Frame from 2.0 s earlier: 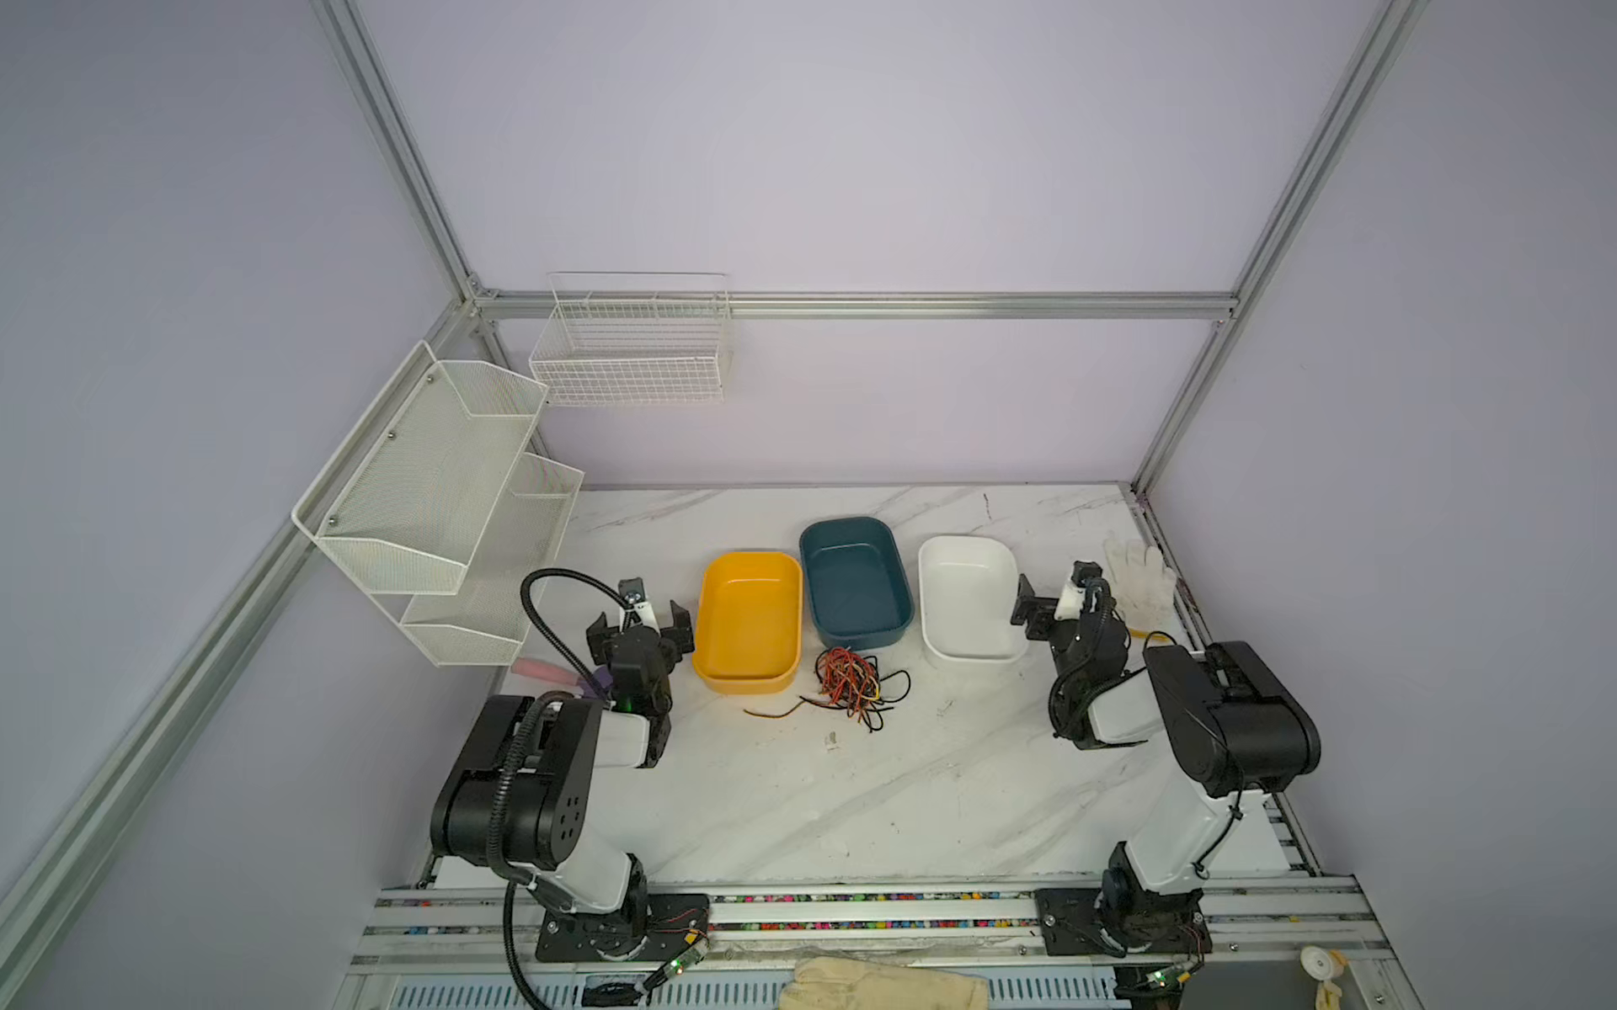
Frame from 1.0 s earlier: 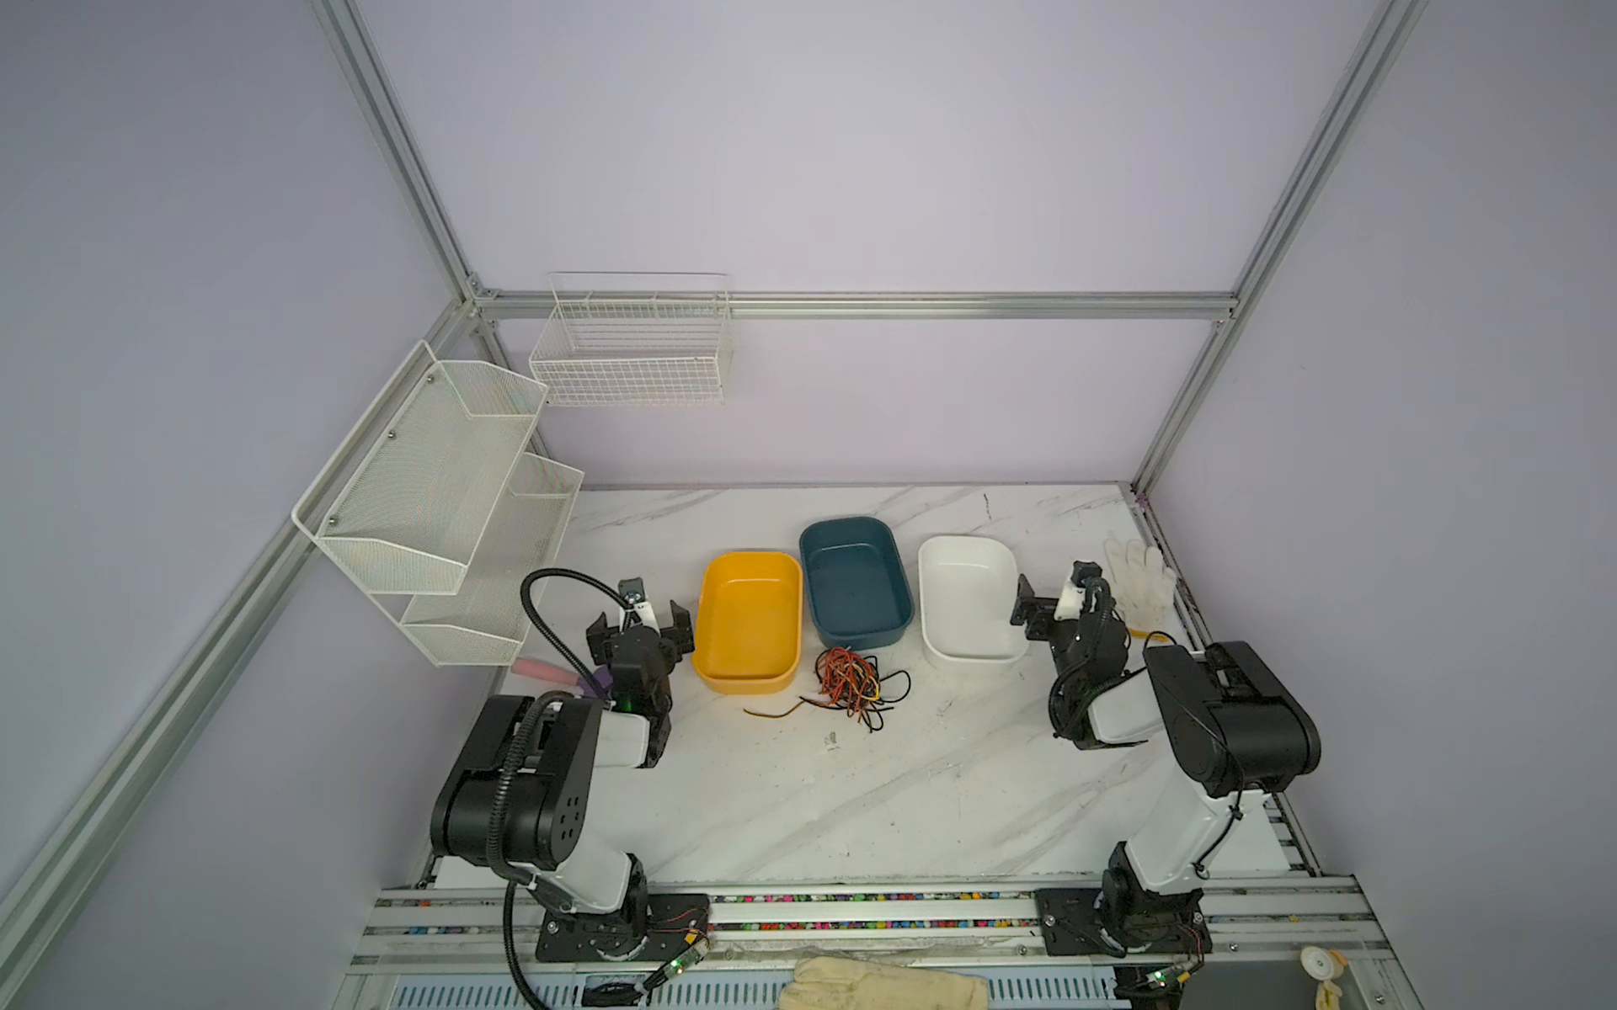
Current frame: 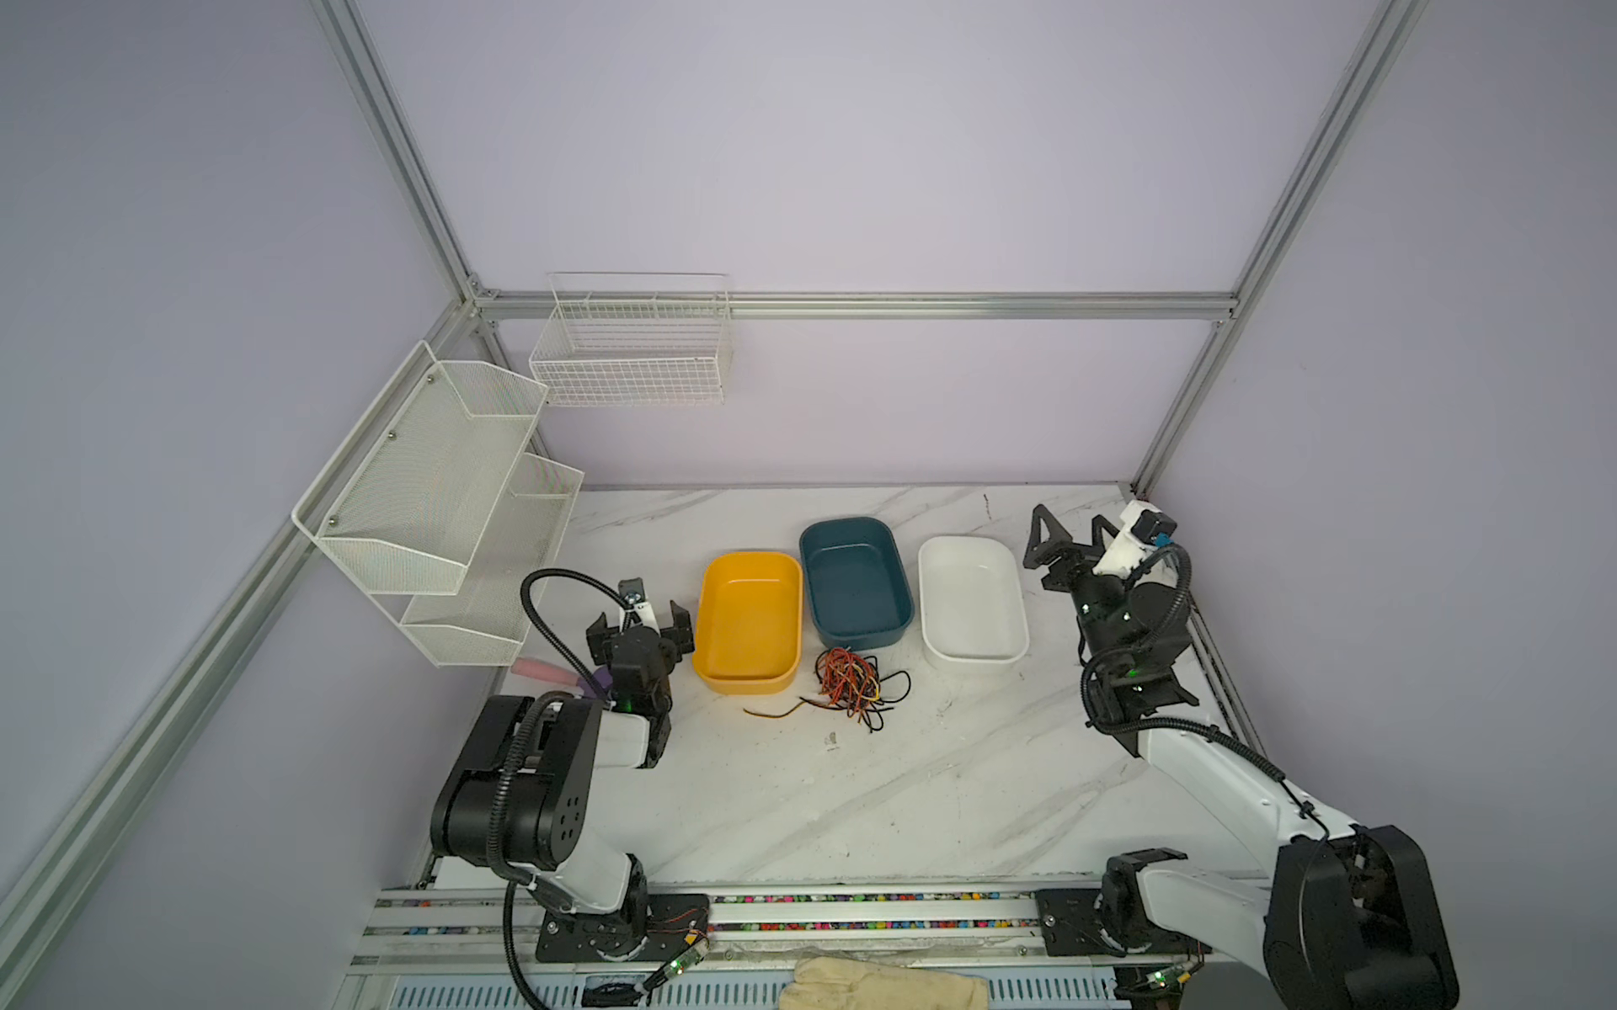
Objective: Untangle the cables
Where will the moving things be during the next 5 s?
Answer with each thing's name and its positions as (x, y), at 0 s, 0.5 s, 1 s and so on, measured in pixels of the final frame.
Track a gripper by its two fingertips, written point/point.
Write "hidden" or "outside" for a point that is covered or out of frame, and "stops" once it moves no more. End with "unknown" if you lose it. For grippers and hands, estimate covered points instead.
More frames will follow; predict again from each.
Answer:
robot's left gripper: (607, 613)/(671, 603) (606, 613)/(671, 603) (563, 586)/(635, 560) (612, 609)/(677, 589) (635, 671)/(698, 649) (649, 681)/(710, 660) (659, 682)/(719, 663) (665, 684)/(725, 666) (713, 682)/(766, 667) (775, 703)/(819, 692) (805, 715)/(842, 711)
robot's right gripper: (1040, 507)/(1094, 517) (1012, 512)/(1048, 530) (907, 576)/(952, 583) (873, 640)/(910, 643) (850, 678)/(876, 677) (844, 663)/(863, 661) (837, 669)/(857, 665) (842, 671)/(850, 669) stops

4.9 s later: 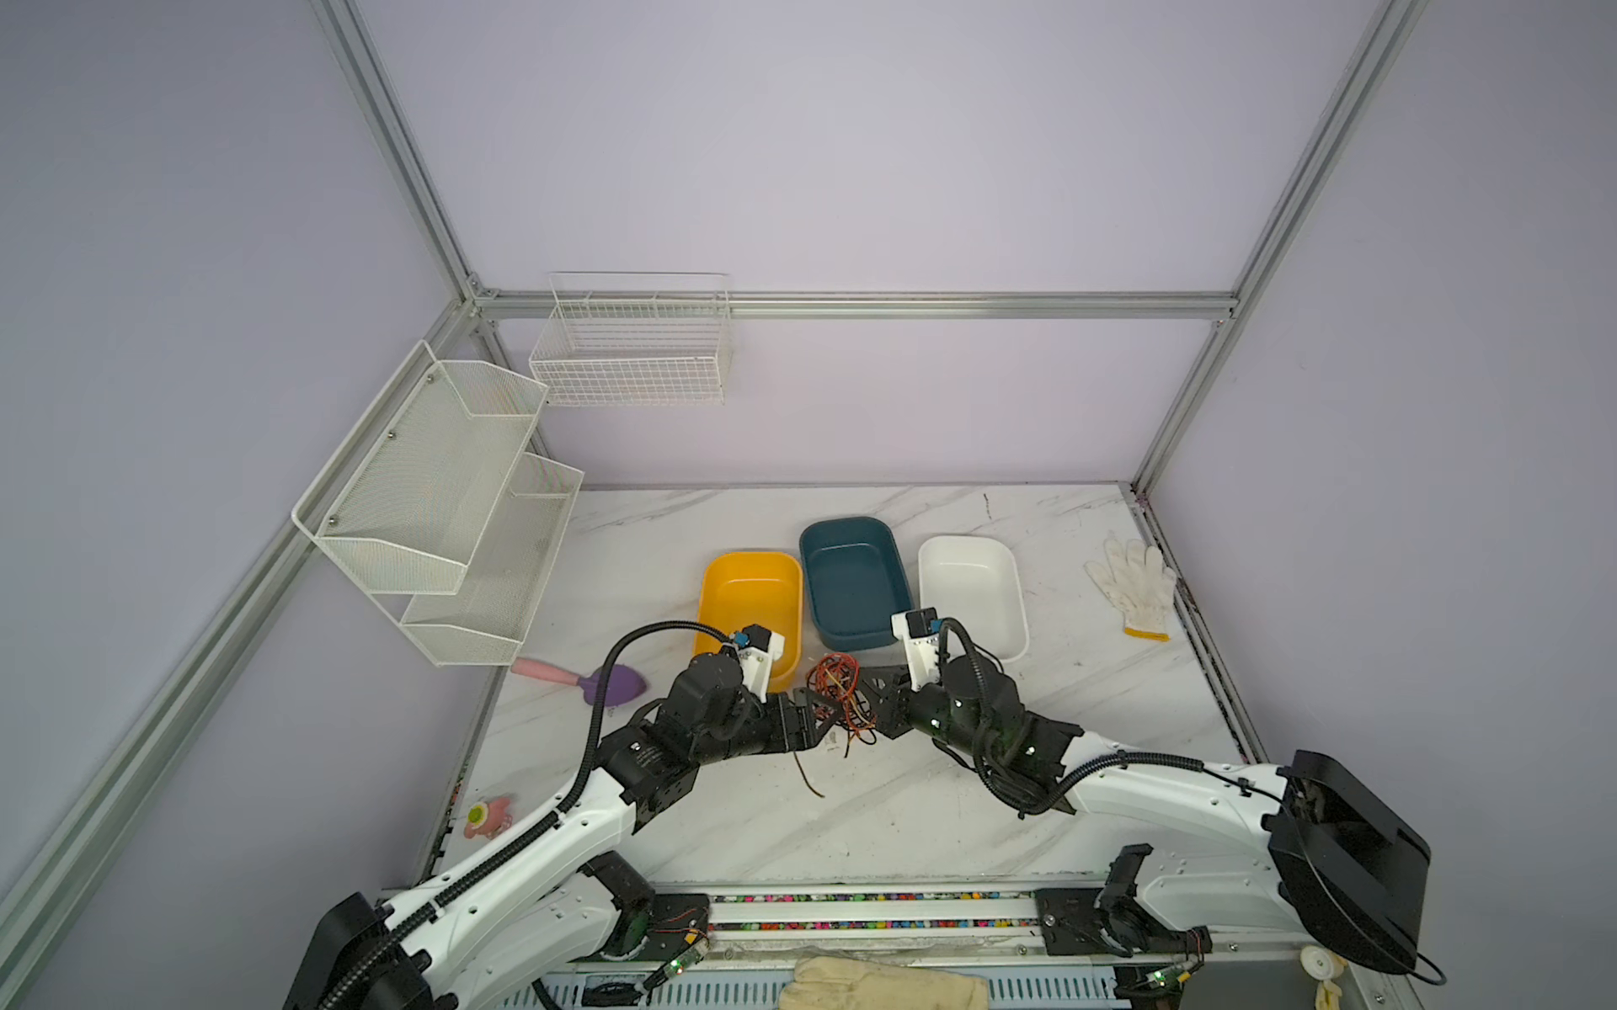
tangled cable bundle: (841, 699) (829, 704) (829, 715) (829, 723) (826, 723) (826, 722) (837, 718) (846, 713) (854, 709) (830, 721) (808, 732)
red cable: (826, 720) (821, 727) (821, 740) (825, 746) (839, 743) (861, 734) (886, 730) (899, 729) stops
red cable: (839, 692) (826, 697) (826, 707) (826, 715) (824, 715) (821, 719) (834, 713) (841, 708) (847, 703) (824, 719) (803, 732)
robot's left gripper: (804, 714)/(841, 709) (802, 722)/(831, 728) (804, 714)/(825, 720) (808, 718)/(813, 719) (802, 712)/(804, 713) (793, 681)/(795, 682) (810, 638)/(812, 639) (817, 588)/(819, 589) (791, 586)/(793, 587) (764, 609)/(767, 610) (802, 620)/(804, 620)
robot's right gripper: (853, 676)/(854, 676) (837, 680)/(839, 679) (835, 690)/(836, 689) (834, 695)/(836, 694) (841, 687)/(842, 687) (867, 698)/(869, 698) (880, 701)/(882, 701) (885, 713)/(887, 713) (907, 701)/(909, 701) (928, 716)/(943, 718) (902, 693)/(931, 690)

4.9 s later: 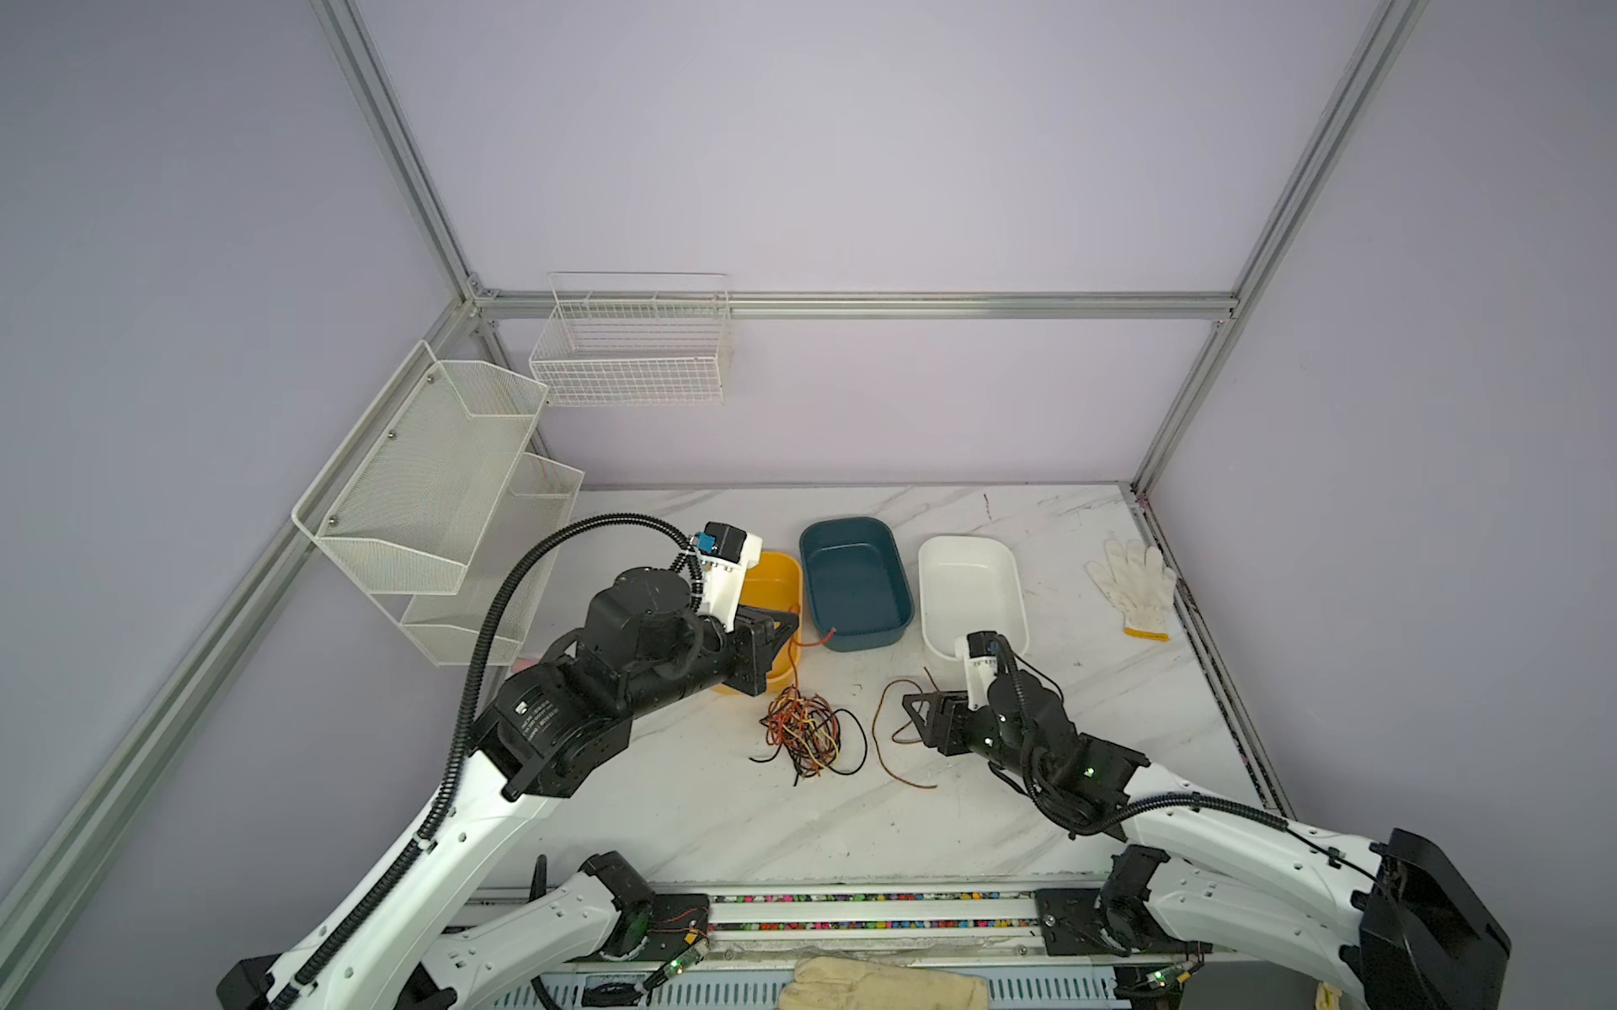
red cable: (902, 730) (902, 730) (902, 730) (848, 669) (794, 608) (772, 613) (758, 635) stops
robot's left gripper: (795, 620)/(797, 621) (798, 644)/(801, 645) (769, 676)/(772, 677) (748, 698)/(751, 699) (750, 706)/(752, 707) (757, 704)/(760, 706) (759, 705)/(761, 706) (759, 704)/(761, 706) (757, 702)/(759, 703) (756, 701)/(758, 702) (736, 698)/(739, 699)
robot's right gripper: (906, 700)/(934, 697) (903, 704)/(936, 703) (903, 702)/(924, 701) (907, 663)/(909, 663) (829, 572)/(830, 571) (754, 594)/(756, 594) (744, 607)/(769, 602) (827, 644)/(858, 636) (804, 750)/(835, 731) (792, 742)/(815, 728) (810, 739)/(811, 739)

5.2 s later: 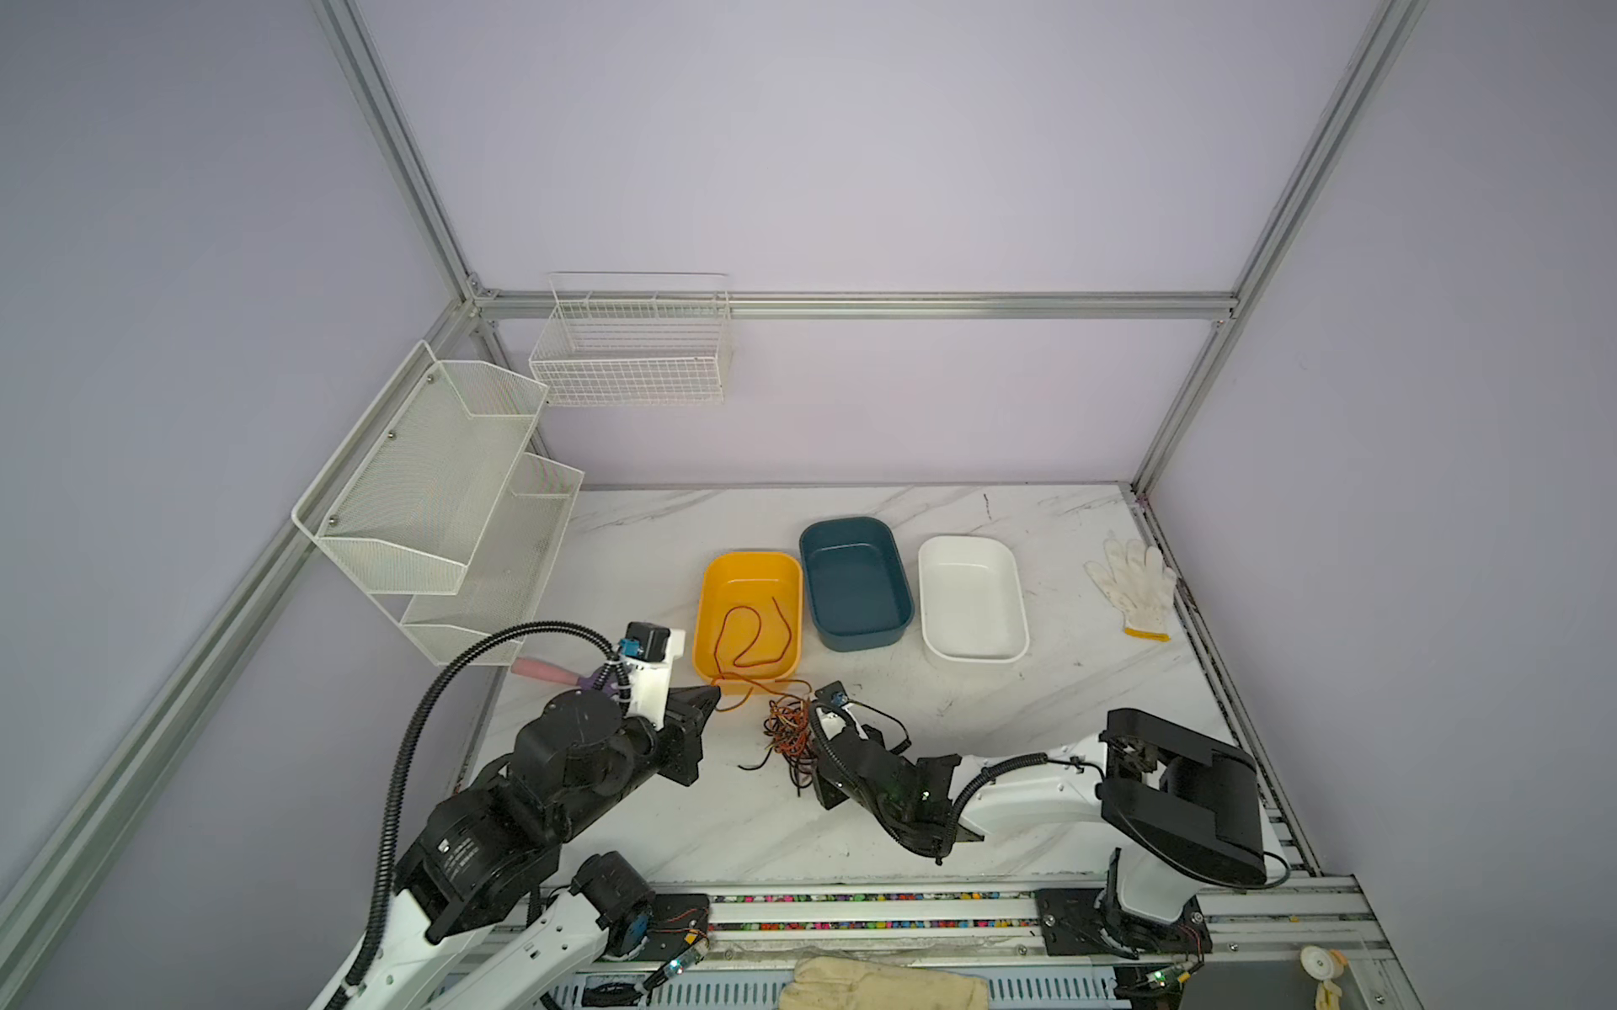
tangled cable bundle: (791, 730) (821, 727) (808, 725) (764, 755) (774, 755) (775, 753) (773, 755) (773, 755) (801, 746) (846, 730) (887, 755)
red cable: (788, 727) (819, 722) (808, 720) (763, 749) (776, 747) (778, 745) (776, 747) (776, 749) (802, 744) (846, 735) (887, 760)
robot's left gripper: (717, 690)/(719, 691) (703, 653)/(706, 654) (712, 594)/(714, 595) (759, 586)/(761, 587) (786, 569)/(789, 569) (786, 563)/(788, 563) (786, 564)/(788, 564) (787, 566)/(789, 566) (777, 561)/(779, 561) (757, 494)/(760, 494) (712, 420)/(715, 421)
robot's right gripper: (818, 741)/(819, 741) (847, 750)/(848, 749) (866, 750)/(886, 744) (840, 746)/(864, 730) (786, 764)/(811, 761) (768, 786)/(792, 796) (766, 772)/(787, 784) (771, 755)/(784, 763) (792, 773)/(793, 774) (858, 779)/(859, 780) (904, 780)/(905, 781)

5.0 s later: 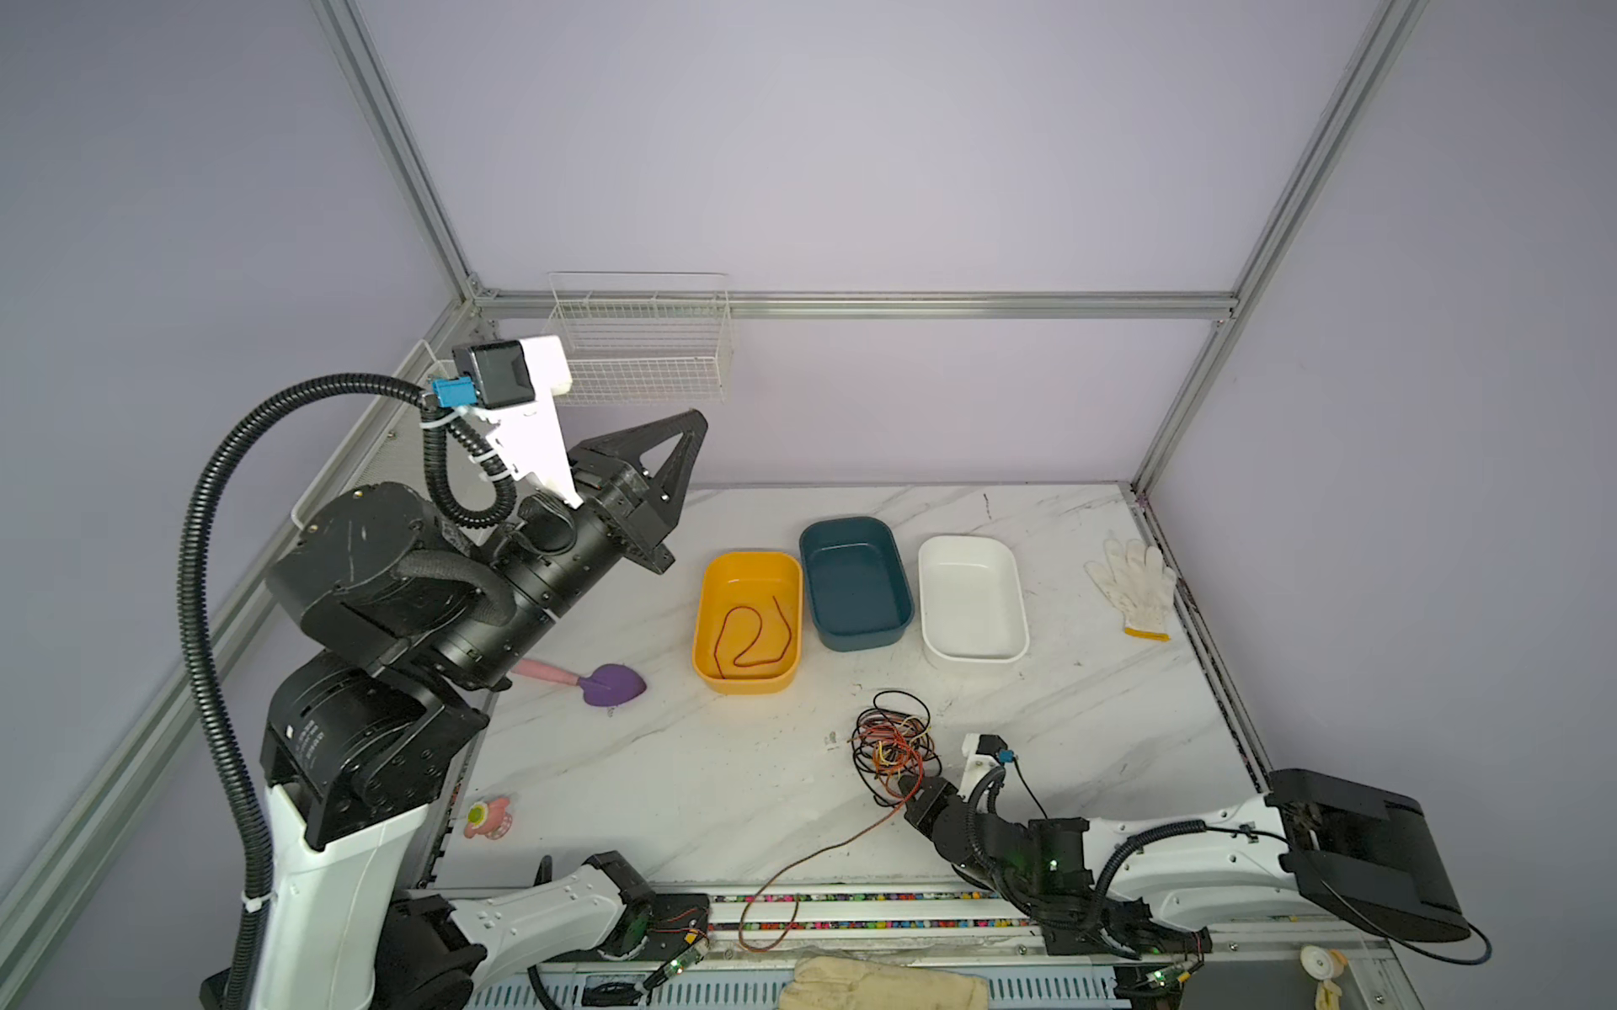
tangled cable bundle: (887, 755) (905, 747) (897, 733) (893, 728) (893, 731) (892, 733) (887, 735) (893, 723) stops
red cable: (887, 760) (905, 750) (896, 734) (892, 727) (893, 728) (892, 730) (887, 732) (891, 722) stops
robot's left gripper: (712, 420)/(715, 420) (815, 644)/(849, 661) (836, 732)/(861, 776) (851, 742)/(874, 773) (863, 743)/(873, 758) (869, 751)/(870, 753) (867, 711)/(869, 713) (889, 662)/(891, 663) stops
robot's right gripper: (904, 780)/(905, 781) (918, 759)/(919, 760) (906, 722)/(907, 723) (897, 719)/(899, 719) (899, 715)/(900, 716) (901, 710)/(902, 710) (899, 733)/(907, 737) (898, 736)/(912, 740) (898, 721)/(915, 720) (875, 717)/(892, 716) (882, 703)/(898, 702)

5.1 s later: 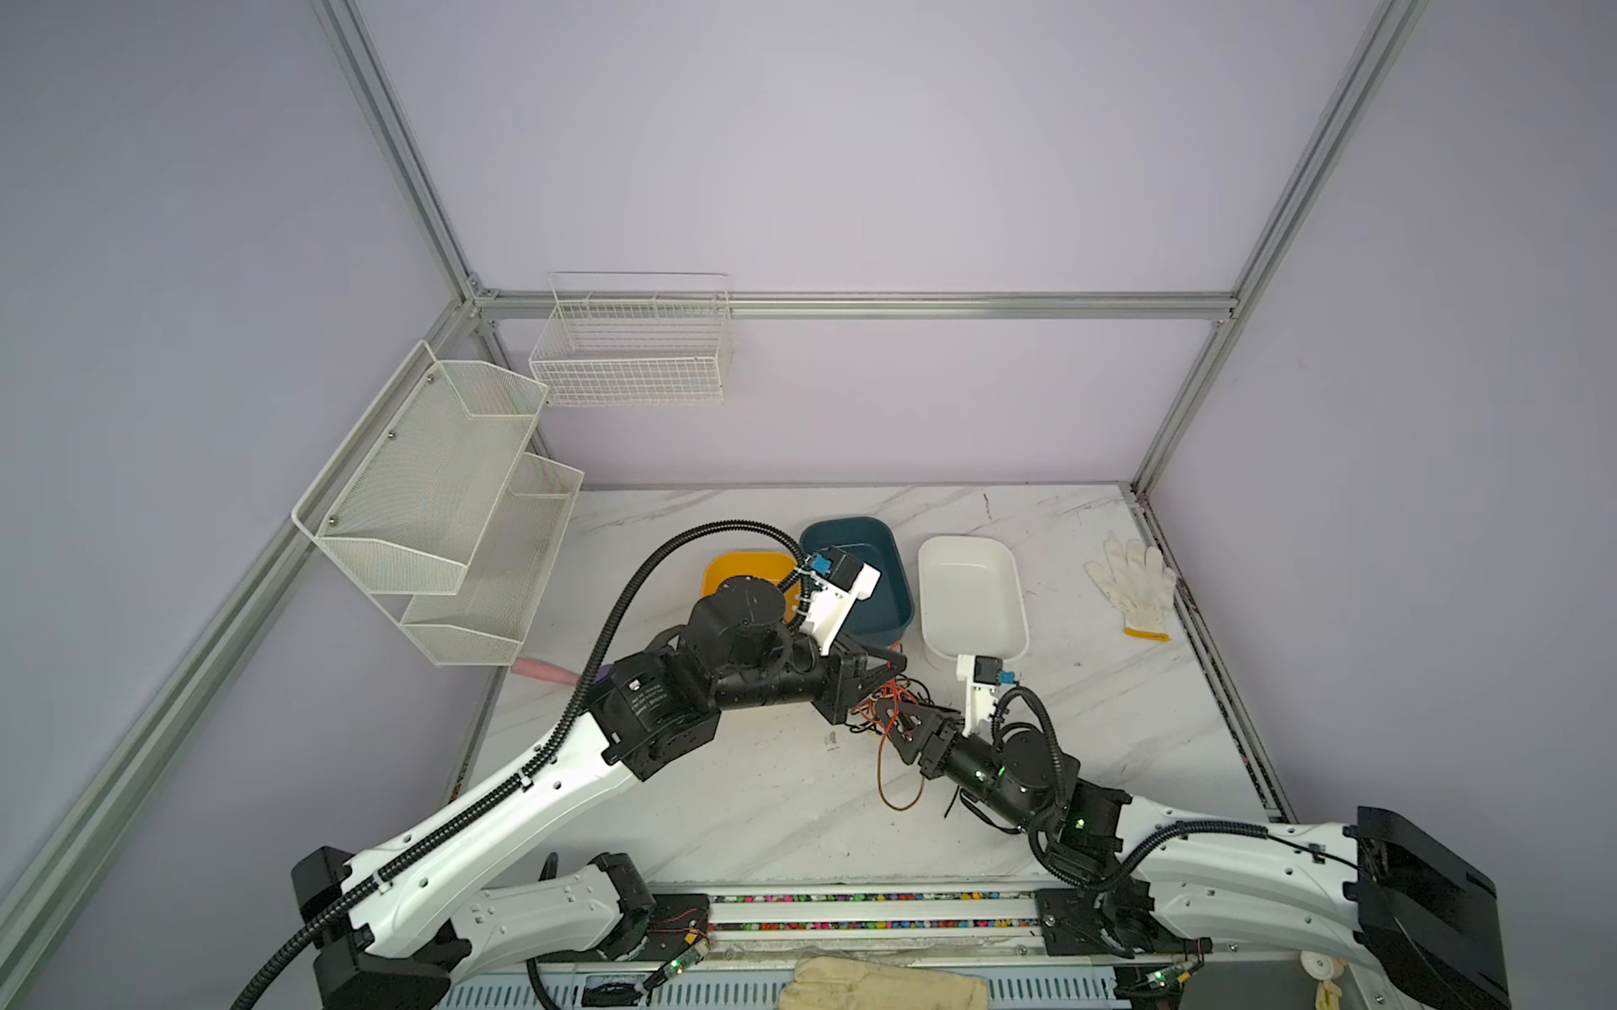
tangled cable bundle: (892, 715) (890, 703) (876, 696) (845, 735) (842, 732) (830, 721) (876, 720) (942, 707) (936, 728) (917, 740) (917, 740)
red cable: (892, 712) (889, 705) (873, 696) (862, 736) (879, 729) (903, 711) (958, 664) (1033, 579) (1031, 508) (911, 503) (824, 505)
robot's left gripper: (903, 662)/(905, 664) (885, 668)/(887, 670) (847, 664)/(849, 665) (837, 646)/(839, 648) (795, 627)/(797, 629) (749, 623)/(751, 625) (778, 659)/(781, 661) (778, 680)/(781, 681) (785, 688)/(787, 689) (792, 694)/(794, 696) (800, 705)/(802, 706)
robot's right gripper: (879, 703)/(895, 703) (881, 690)/(884, 691) (888, 710)/(897, 712) (916, 731)/(916, 731) (960, 750)/(960, 750) (987, 720)/(987, 720) (1057, 627)/(1058, 628) (1093, 528)/(1094, 529) (1110, 428)/(1111, 428) (946, 464)/(946, 464) (840, 476)/(841, 476)

